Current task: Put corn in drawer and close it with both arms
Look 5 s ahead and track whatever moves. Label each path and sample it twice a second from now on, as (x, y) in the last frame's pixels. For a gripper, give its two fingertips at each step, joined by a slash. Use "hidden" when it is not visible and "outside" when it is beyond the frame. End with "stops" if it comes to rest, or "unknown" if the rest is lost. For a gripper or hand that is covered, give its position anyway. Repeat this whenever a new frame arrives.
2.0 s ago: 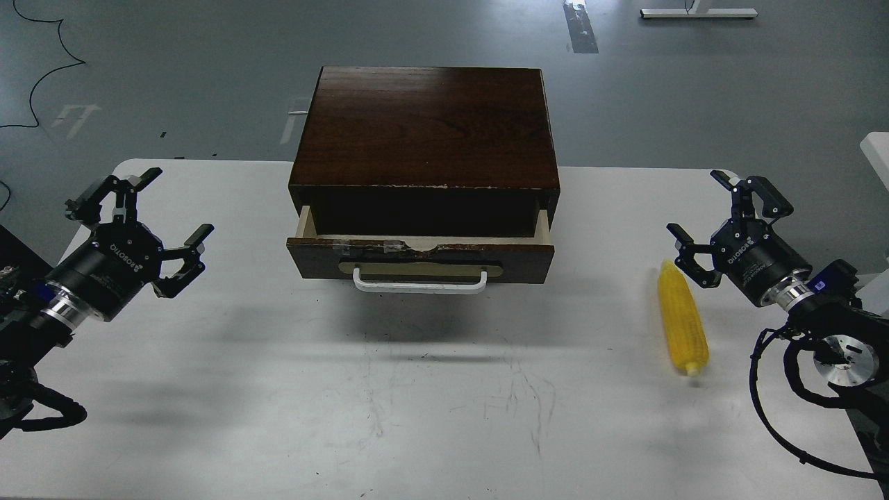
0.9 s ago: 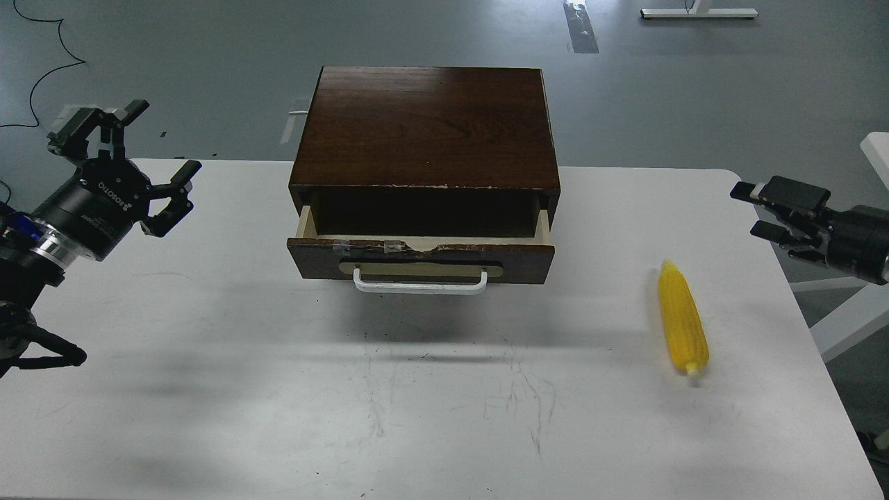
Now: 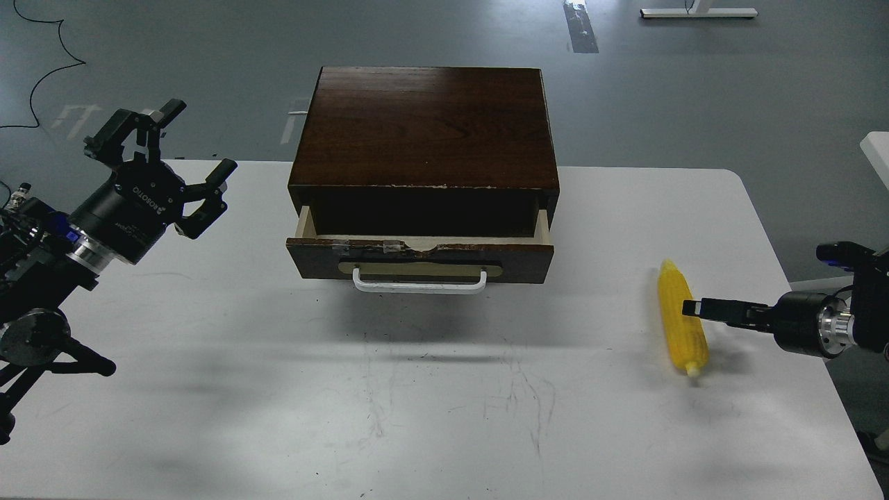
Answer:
yellow corn cob: (682, 318) (682, 318) (682, 318) (679, 318) (677, 318) (654, 270) (572, 102) (431, 148) (400, 206) (410, 228) hidden
robot's left gripper: (169, 97)/(222, 152) (168, 100)/(220, 154) (172, 104)/(224, 158) (170, 106)/(222, 161) (168, 104)/(219, 159) (164, 103)/(216, 158) (161, 100)/(213, 155) (147, 95)/(199, 151) (140, 91)/(193, 148) (140, 91)/(193, 148) (126, 55)/(181, 118)
robot's right gripper: (682, 309)/(721, 318) (675, 310)/(713, 319) (672, 315)/(710, 324) (665, 309)/(702, 317) (657, 320)/(671, 322) (654, 276)/(656, 276) (514, 108)/(519, 105) (421, 189)/(422, 181) (417, 238)/(422, 178) (410, 208)/(425, 144) (577, 31)/(600, 68)

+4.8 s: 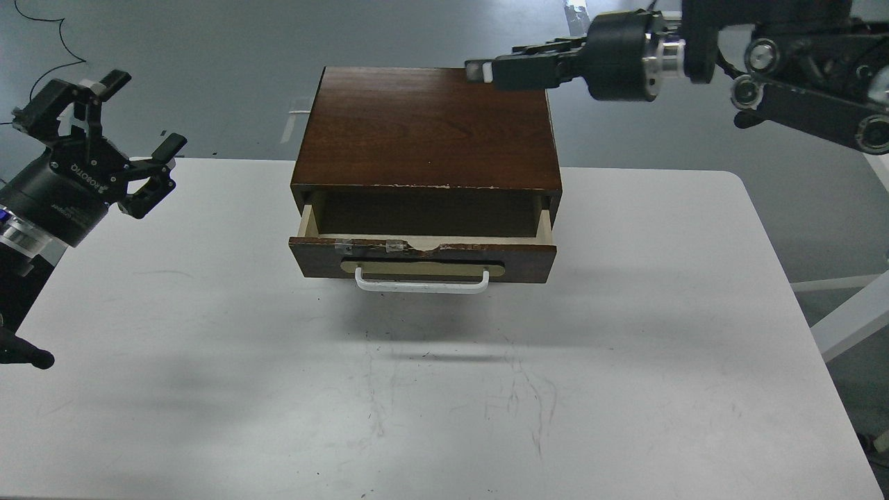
robot's left gripper: (109, 65)/(168, 125) (268, 101)/(286, 146) (430, 315)/(410, 296) (431, 346)/(431, 346) (412, 328)/(412, 328) (397, 303)/(397, 303) (388, 292)/(388, 292) (388, 292)/(388, 292) (389, 296)/(389, 296) (389, 293)/(389, 293) (389, 283)/(389, 283)
robot's right gripper: (483, 64)/(526, 60) (688, 104)/(679, 155) (703, 150)/(693, 199) (702, 152)/(693, 201) (701, 153)/(692, 202) (700, 156)/(691, 204) (700, 159)/(691, 208) stops

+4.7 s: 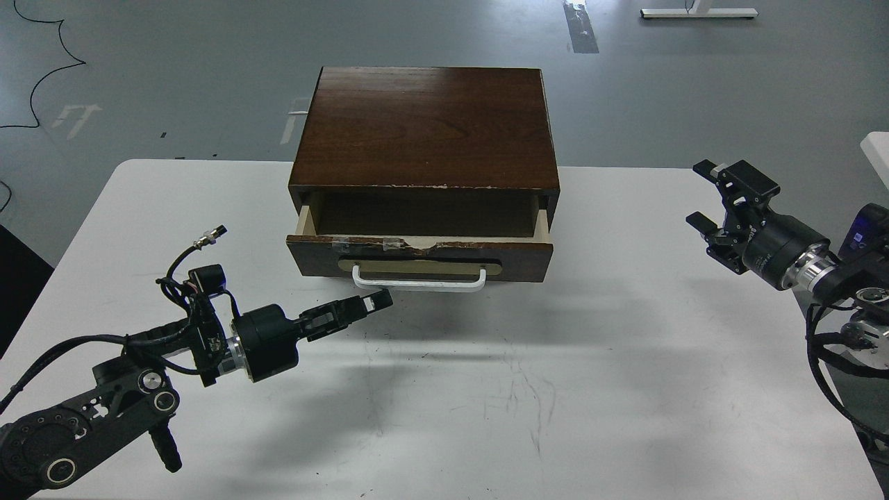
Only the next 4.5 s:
dark wooden drawer with white handle: (421, 244) (421, 238) (421, 232) (423, 227) (424, 225) (424, 222) (424, 217) stops
robot's left gripper: (389, 291)/(389, 291) (389, 279)/(389, 279) (379, 264)/(379, 264) (364, 253)/(364, 253) (376, 253)/(376, 253) (375, 246)/(375, 246) (375, 238)/(375, 238) (380, 230)/(380, 230) (378, 242)/(378, 242) (363, 272)/(347, 292)

